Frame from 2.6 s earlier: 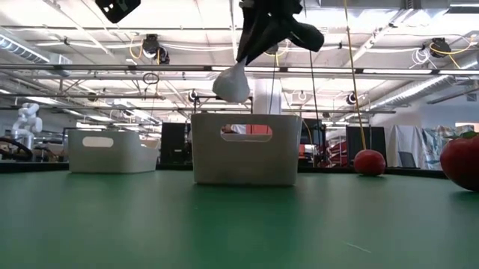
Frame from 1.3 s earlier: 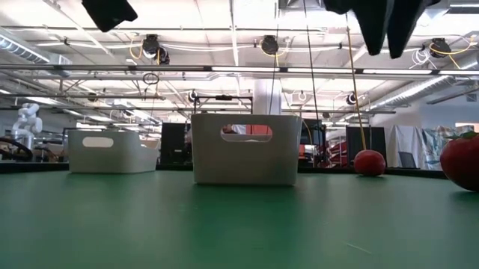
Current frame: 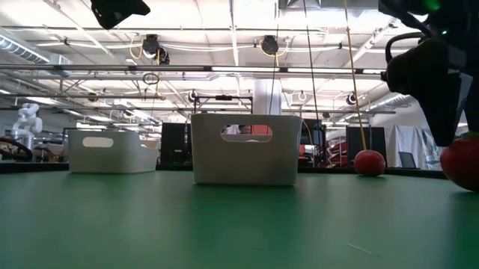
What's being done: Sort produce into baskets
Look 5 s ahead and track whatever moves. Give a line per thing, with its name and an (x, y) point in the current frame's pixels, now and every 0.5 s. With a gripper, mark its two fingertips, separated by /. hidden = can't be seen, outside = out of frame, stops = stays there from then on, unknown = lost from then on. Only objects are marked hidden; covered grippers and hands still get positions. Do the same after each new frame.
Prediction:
red tomato with green stem: (467, 162) (469, 162) (469, 162) (453, 135) (388, 51) (445, 8) hidden hidden hidden hidden hidden
robot's right gripper: (447, 147)/outside (461, 159)/outside outside (460, 159)/outside (366, 56)/(389, 83) outside/(468, 17) outside outside outside outside outside

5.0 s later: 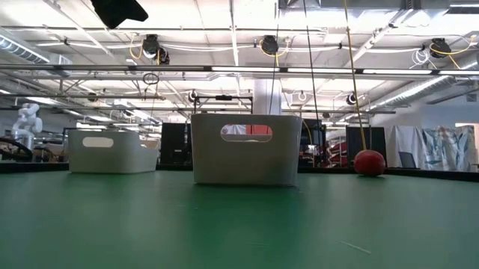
dark red apple: hidden hidden hidden hidden hidden hidden (1, 146) hidden hidden hidden (74, 35)
robot's left gripper: (146, 19)/outside (145, 18)/outside (98, 3)/outside outside outside (14, 94)/outside (15, 141)/outside (2, 167)/outside outside (5, 155)/outside (108, 78)/(35, 60)
robot's right gripper: outside outside outside (450, 26)/(460, 73) (450, 27)/(451, 74) (442, 30)/(445, 76) (437, 23)/(445, 73) (437, 22)/(444, 73) (432, 15)/(441, 70) outside/(432, 65) outside/(415, 52)

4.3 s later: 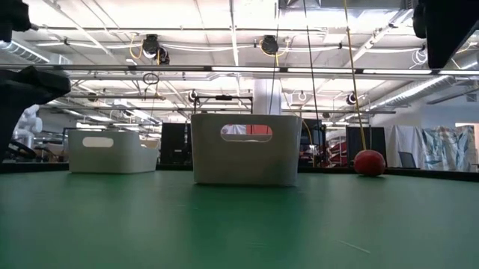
dark red apple: hidden (45, 43) (117, 22) hidden hidden hidden hidden hidden hidden hidden hidden
robot's left gripper: outside (89, 82)/(1, 59) (157, 46)/(103, 24) outside outside outside outside outside outside outside (152, 20)/outside
robot's right gripper: (427, 7)/(437, 67) outside/(424, 56) outside/(354, 55) outside/(374, 26) outside outside outside outside/(408, 15) (361, 34)/(386, 49) (355, 60)/(382, 67) (348, 104)/(375, 106)

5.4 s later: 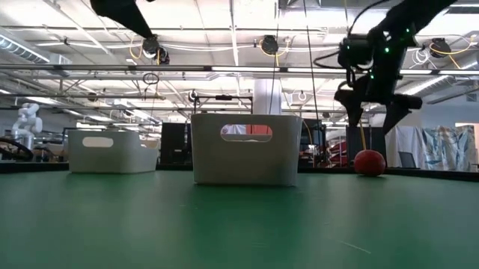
round red fruit: (370, 163) (370, 163) (369, 163) (362, 146) (353, 120) (342, 82) hidden hidden hidden hidden hidden
robot's left gripper: (150, 38)/(154, 2) (157, 44)/(164, 11) (160, 44)/(167, 12) (160, 43)/(167, 9) (162, 41)/(155, 9) (168, 34)/(142, 7) outside outside outside outside outside
robot's right gripper: (352, 134)/(382, 135) (351, 155)/(381, 155) (356, 171)/(385, 169) (361, 169)/(382, 167) (344, 127)/(367, 136) (331, 19)/(364, 61) outside outside outside outside outside

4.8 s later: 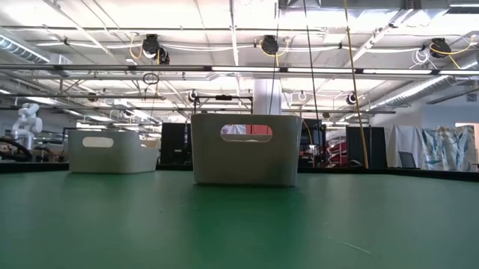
robot's left gripper: outside outside outside (176, 22)/outside (164, 19)/(161, 2) (145, 16)/(145, 16) (125, 48)/(125, 48) (118, 56)/(118, 56) (117, 55)/(117, 55) (117, 62)/(116, 60) (113, 93)/(112, 92)
robot's right gripper: outside outside outside (350, 10)/(350, 11) outside (371, 27)/(371, 27) (371, 55)/(371, 55) (364, 77)/(364, 77) (363, 88)/(363, 88) (364, 93)/(364, 93) (365, 95)/(365, 95)

